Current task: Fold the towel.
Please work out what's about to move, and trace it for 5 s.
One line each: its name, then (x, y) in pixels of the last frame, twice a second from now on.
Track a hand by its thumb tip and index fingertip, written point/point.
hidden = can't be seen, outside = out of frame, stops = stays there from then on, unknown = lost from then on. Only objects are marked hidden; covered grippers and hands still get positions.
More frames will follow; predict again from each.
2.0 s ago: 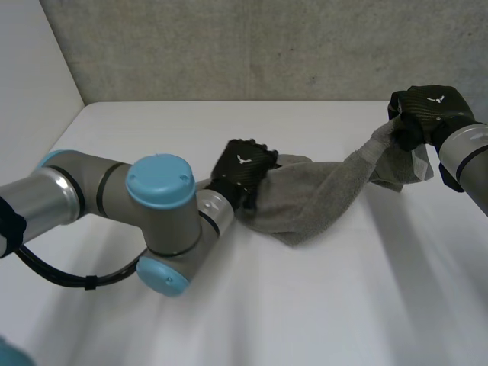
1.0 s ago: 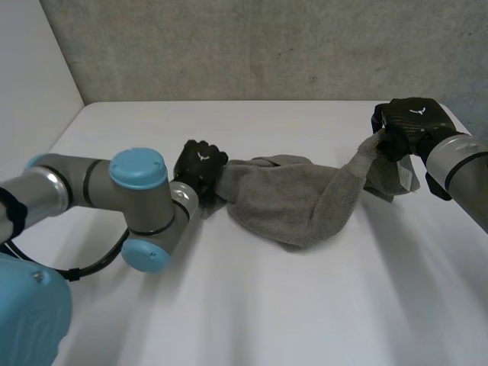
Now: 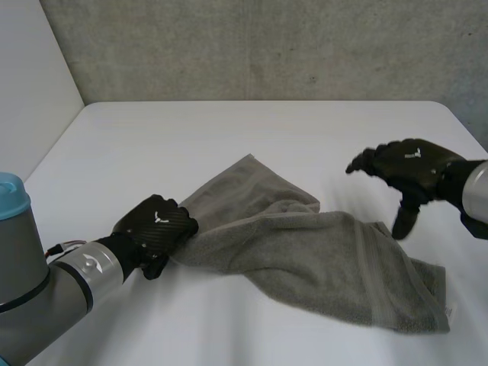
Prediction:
gray towel: (311, 253) (293, 233) (240, 131) (231, 177) (237, 202) (243, 203) (260, 202) (264, 191) (260, 154) (255, 116) (255, 181)
left black-gloved robot hand: (169, 258)/(191, 235) (159, 216)/(177, 191) (109, 99)/(116, 69) (127, 200)/(140, 176) (134, 236)/(149, 216) (131, 236)/(145, 215) (121, 233)/(136, 211) (118, 211)/(131, 190) (100, 131)/(110, 109) (81, 51)/(89, 29) (67, 141)/(75, 127)
right black-gloved robot hand: (397, 236)/(348, 171) (356, 187)/(332, 158) (362, 77)/(352, 56) (345, 191)/(331, 175) (359, 238)/(342, 220) (378, 236)/(360, 219) (419, 217)/(403, 200) (428, 194)/(413, 175) (442, 113)/(429, 93) (455, 32)/(445, 11) (453, 131)/(441, 117)

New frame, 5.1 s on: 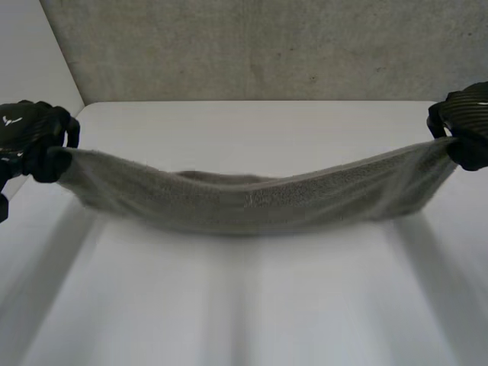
gray towel: (255, 194) (259, 230) (258, 227) (259, 227) (260, 227) (278, 229) (296, 231) (293, 235) (290, 239) stops
left black-gloved robot hand: (65, 159)/(72, 146) (110, 200)/(120, 189) (126, 195)/(134, 181) (127, 205)/(143, 168) (127, 216)/(151, 154) (129, 228)/(152, 162) (131, 240)/(152, 169) (133, 228)/(154, 154) (136, 216)/(156, 139) (174, 226)/(203, 149) (204, 238)/(233, 162)
right black-gloved robot hand: (453, 150)/(440, 138) (416, 199)/(403, 189) (401, 189)/(391, 177) (406, 200)/(388, 169) (411, 211)/(385, 160) (435, 228)/(413, 189) (459, 244)/(440, 218) (344, 242)/(323, 217) (229, 240)/(207, 215) (373, 271)/(329, 204) (369, 267)/(351, 241)

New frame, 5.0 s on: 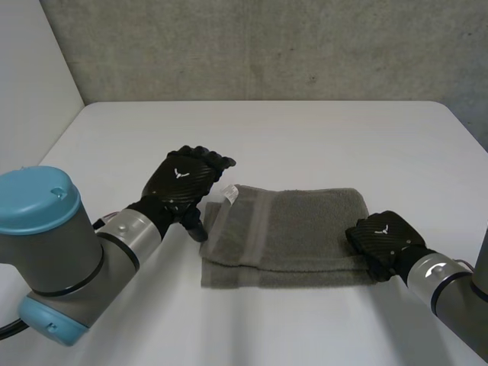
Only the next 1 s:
gray towel: (287, 238) (267, 235) (250, 233)
left black-gloved robot hand: (204, 238)/(233, 162) (179, 213)/(199, 133) (160, 193)/(172, 109)
right black-gloved robot hand: (369, 267)/(351, 241) (278, 263)/(254, 235) (206, 259)/(176, 230)

